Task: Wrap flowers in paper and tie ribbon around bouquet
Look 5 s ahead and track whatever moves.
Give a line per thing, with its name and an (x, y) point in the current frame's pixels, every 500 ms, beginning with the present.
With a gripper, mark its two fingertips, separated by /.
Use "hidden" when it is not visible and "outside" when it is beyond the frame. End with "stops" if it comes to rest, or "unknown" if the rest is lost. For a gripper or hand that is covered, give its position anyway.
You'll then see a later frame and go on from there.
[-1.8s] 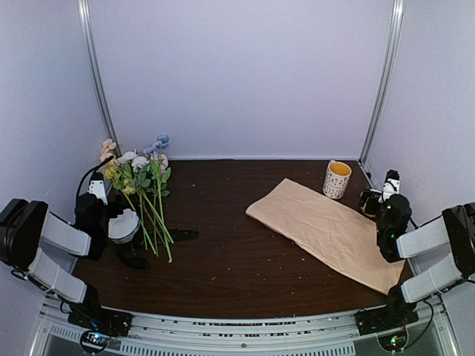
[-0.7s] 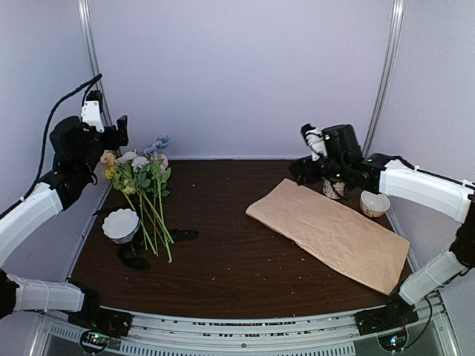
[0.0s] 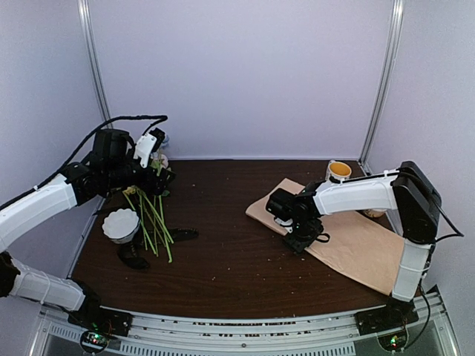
tan and green wrapping paper: (332, 232) (330, 234) (285, 236) (256, 238) (255, 239) (255, 239) (256, 237) (258, 234) (261, 230) (263, 224) (265, 218)
robot's left gripper: (152, 162)/(174, 176) (152, 161)/(175, 176) (152, 160)/(175, 175) (154, 161)/(175, 177) (196, 238)/(195, 268) (196, 278)/(192, 293) (202, 271)/(198, 289) (200, 277)/(200, 278) (200, 265)/(200, 266) (203, 252)/(203, 253) (204, 239)/(205, 240)
robot's right gripper: (297, 250)/(310, 236) (297, 238)/(297, 238) (247, 207)/(247, 207) (227, 183)/(246, 186) (286, 246)/(307, 245) (283, 266)/(303, 264) (282, 270)/(302, 270) (278, 272)/(295, 276) (287, 267)/(304, 274) (281, 262)/(299, 274) (277, 257)/(290, 269)

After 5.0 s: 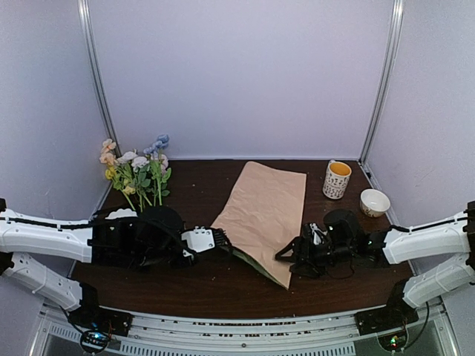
tan and green wrapping paper: (265, 218) (265, 218) (265, 218) (264, 219) (264, 220) (263, 223) (259, 227) (253, 229) (248, 232) (238, 231) (211, 221)
robot's left gripper: (204, 239)/(205, 240) (204, 238)/(204, 239) (205, 234)/(205, 234) (205, 235)/(205, 235) (206, 238)/(206, 238) (205, 244)/(205, 244) (205, 233)/(211, 262) (199, 216)/(211, 251) (197, 203)/(211, 237) (214, 211)/(214, 211) (157, 188)/(157, 188)
robot's right gripper: (276, 257)/(289, 269) (280, 260)/(296, 275) (275, 260)/(290, 275) (277, 257)/(290, 270) (277, 255)/(289, 265) (276, 252)/(276, 252) (274, 234)/(274, 234) (271, 224)/(271, 224) (275, 219)/(275, 219) (276, 225)/(276, 225) (296, 205)/(308, 206)

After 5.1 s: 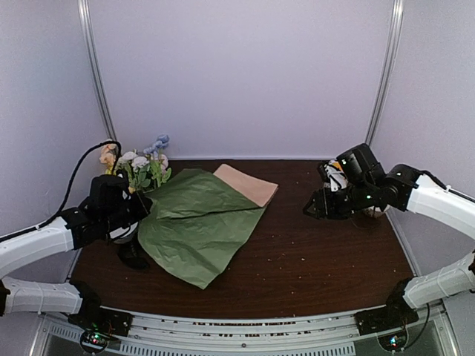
tan and green wrapping paper: (203, 220) (210, 223) (210, 223) (210, 222) (212, 219) (231, 204) (250, 189) (254, 199) (258, 210) (262, 221) (261, 228)
robot's left gripper: (150, 201)/(151, 201) (157, 205)/(158, 205) (158, 202)/(158, 202) (157, 201)/(158, 201) (154, 173)/(163, 176) (150, 177)/(163, 193) (148, 202)/(149, 202) (125, 187)/(125, 188) (129, 181)/(129, 181) (174, 184)/(174, 184) (176, 207)/(177, 207)
robot's right gripper: (304, 211)/(318, 211) (280, 213)/(298, 205) (235, 225)/(241, 194) (226, 202)/(226, 202) (252, 155)/(252, 155) (294, 127)/(294, 127) (315, 123)/(315, 123) (349, 141)/(349, 141) (352, 130)/(352, 130) (299, 150)/(299, 150) (288, 166)/(288, 166)

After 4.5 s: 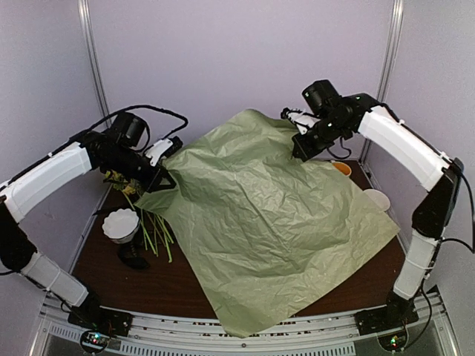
tan and green wrapping paper: (262, 222) (261, 228) (260, 235) (258, 240) (257, 243) (256, 247) stops
pale pink-white flower stem: (139, 181) (139, 181) (139, 181) (139, 181) (140, 181) (141, 181) (142, 180) (142, 176) (129, 136) (189, 71) (212, 83)
robot's left gripper: (174, 186)/(174, 186) (177, 206)/(177, 206) (184, 204)/(184, 204) (188, 208)/(189, 208) (178, 183)/(196, 191) (130, 188)/(137, 187) (141, 202)/(147, 201) (142, 202)/(143, 202) (126, 168)/(128, 168) (201, 127)/(202, 128) (230, 136)/(230, 137)
robot's right gripper: (295, 154)/(295, 154) (288, 165)/(288, 165) (286, 169)/(294, 167) (308, 169)/(320, 165) (309, 229)/(319, 226) (307, 226)/(317, 223) (307, 232)/(317, 228) (307, 232)/(317, 229) (307, 226)/(317, 223) (239, 171)/(246, 168) (216, 157)/(217, 156)

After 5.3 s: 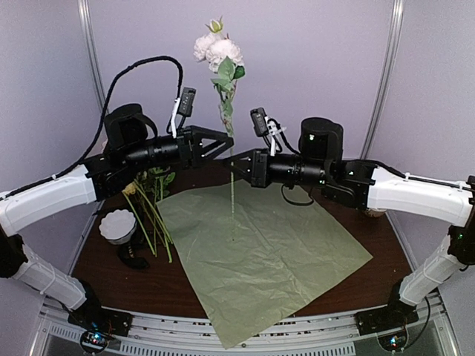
pale pink-white flower stem: (225, 89) (254, 165) (261, 195) (257, 199) stops
peach flower stem: (127, 182) (127, 182) (127, 182) (127, 182) (129, 182) (135, 182) (148, 155) (163, 113) (181, 82) (208, 93) (216, 100)
blue flower stem: (162, 184) (162, 184) (162, 184) (162, 184) (162, 184) (160, 186) (161, 188) (165, 191) stops
robot's left gripper: (226, 136)/(232, 141) (178, 168)/(198, 167) (156, 182)/(174, 180) (136, 195)/(148, 189) (143, 193)/(149, 191) (145, 195)/(146, 194) (141, 186)/(142, 186) (141, 149)/(142, 149) (194, 117)/(194, 117) (217, 130)/(217, 130) (217, 132)/(222, 133)
robot's right gripper: (225, 161)/(226, 161) (257, 206)/(257, 206) (259, 221)/(266, 224) (268, 208)/(276, 210) (273, 214)/(282, 215) (274, 214)/(282, 215) (277, 214)/(285, 215) (275, 200)/(284, 200) (222, 147)/(231, 144) (211, 152)/(217, 150) (219, 153)/(219, 152)

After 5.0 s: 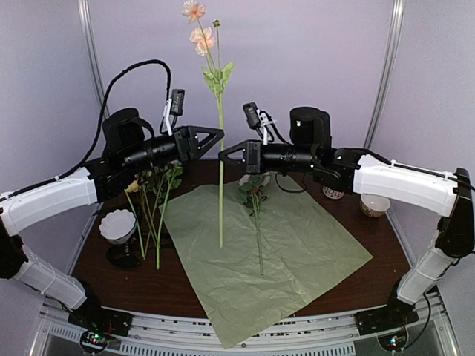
peach flower stem: (216, 100) (272, 186) (274, 199) (277, 204) stops
blue flower stem: (168, 193) (168, 193) (168, 193) (168, 193) (166, 185) (167, 136) (213, 91) (242, 111) (251, 150) (261, 188) (269, 207)
robot's left gripper: (214, 132)/(223, 133) (160, 177)/(179, 176) (149, 198)/(162, 196) (157, 208)/(167, 208) (163, 209)/(164, 209) (163, 156)/(164, 156) (214, 149)/(214, 150) (231, 164)/(233, 167) (199, 154)/(216, 161) (178, 180)/(198, 181) (152, 190)/(170, 187)
robot's right gripper: (222, 155)/(222, 155) (274, 212)/(275, 212) (271, 222)/(275, 224) (277, 218)/(285, 221) (280, 216)/(288, 218) (270, 189)/(277, 191) (230, 124)/(236, 124) (224, 131)/(225, 130) (257, 169)/(258, 169) (265, 203)/(266, 204) (268, 198)/(276, 201)

